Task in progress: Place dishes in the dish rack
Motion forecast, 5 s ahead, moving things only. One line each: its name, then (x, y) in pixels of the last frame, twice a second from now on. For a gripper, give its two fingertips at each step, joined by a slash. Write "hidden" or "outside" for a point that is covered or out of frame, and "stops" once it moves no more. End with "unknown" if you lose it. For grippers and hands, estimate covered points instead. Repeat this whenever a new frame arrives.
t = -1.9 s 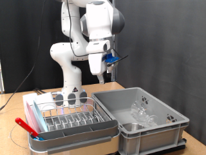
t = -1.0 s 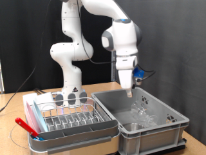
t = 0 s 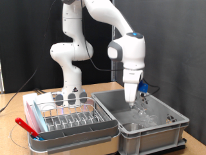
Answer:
small steel pot: (133, 133) (133, 133) (133, 133) (133, 133) (133, 133) (133, 130) (135, 123) (138, 109) (135, 99) (126, 90) (116, 83)
gripper: (134, 100)/(137, 93) (132, 112)/(134, 104) (132, 123)/(133, 115) (132, 130)/(133, 121) (134, 130)/(135, 123) (133, 128)/(133, 126) (133, 125)/(133, 124) (136, 110)/(136, 110) (136, 95)/(136, 94) (132, 89)/(132, 89) (117, 76)/(117, 76)

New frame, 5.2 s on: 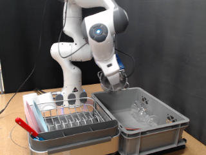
small steel pot: (113, 81) (100, 82) (84, 86) (78, 90) (76, 94) (76, 98) (75, 104) stops
gripper: (116, 75)/(116, 75) (100, 70)/(100, 70) (90, 72)/(90, 72) (75, 75)/(75, 75) (72, 80)/(71, 80) (72, 85)/(71, 85) (71, 89)/(71, 89) (72, 95)/(69, 88) (74, 102)/(67, 87) (74, 98)/(68, 84) (74, 98)/(69, 85)

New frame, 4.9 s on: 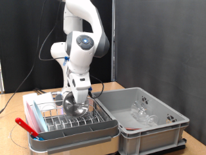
gripper: (74, 97)/(68, 84) (75, 101)/(70, 88) (75, 106)/(71, 93) (76, 105)/(72, 93) (74, 106)/(71, 93) (74, 105)/(70, 91) (78, 101)/(72, 86) (79, 105)/(74, 90) (78, 107)/(74, 92) (78, 107)/(74, 92) (77, 108)/(74, 94)

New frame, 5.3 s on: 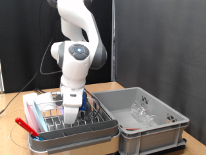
small steel pot: (78, 107) (78, 108) (77, 107) (77, 107) (77, 107) (75, 106) (73, 107) (70, 108) (67, 108) stops
gripper: (73, 113)/(72, 98) (64, 123)/(64, 108) (66, 125)/(66, 108) (85, 110)/(79, 94) (87, 107)/(82, 92) (86, 111)/(82, 96) (82, 112)/(79, 97) (69, 117)/(69, 102) (61, 119)/(61, 104) (69, 110)/(66, 93) (73, 108)/(69, 92)

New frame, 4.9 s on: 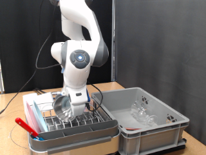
small steel pot: (66, 108) (66, 108) (66, 108) (67, 108) (68, 108) (69, 108) (70, 107) stops
gripper: (74, 107)/(69, 91) (73, 109)/(69, 94) (69, 112)/(67, 97) (57, 113)/(57, 99) (58, 112)/(57, 96) (66, 109)/(62, 93) (66, 114)/(63, 98) (64, 117)/(64, 103) (75, 108)/(70, 91) (77, 107)/(72, 90) (77, 110)/(72, 94)

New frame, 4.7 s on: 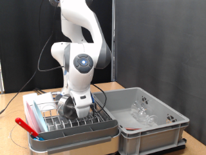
small steel pot: (70, 107) (71, 107) (71, 107) (68, 109) (66, 114) (67, 121) stops
gripper: (77, 108)/(72, 92) (77, 110)/(72, 94) (76, 111)/(72, 95) (75, 112)/(72, 96) (62, 118)/(62, 102) (51, 127)/(52, 110) (53, 127)/(53, 110) (74, 109)/(68, 94) (85, 107)/(76, 94) (108, 96)/(91, 89) (113, 97)/(98, 91)

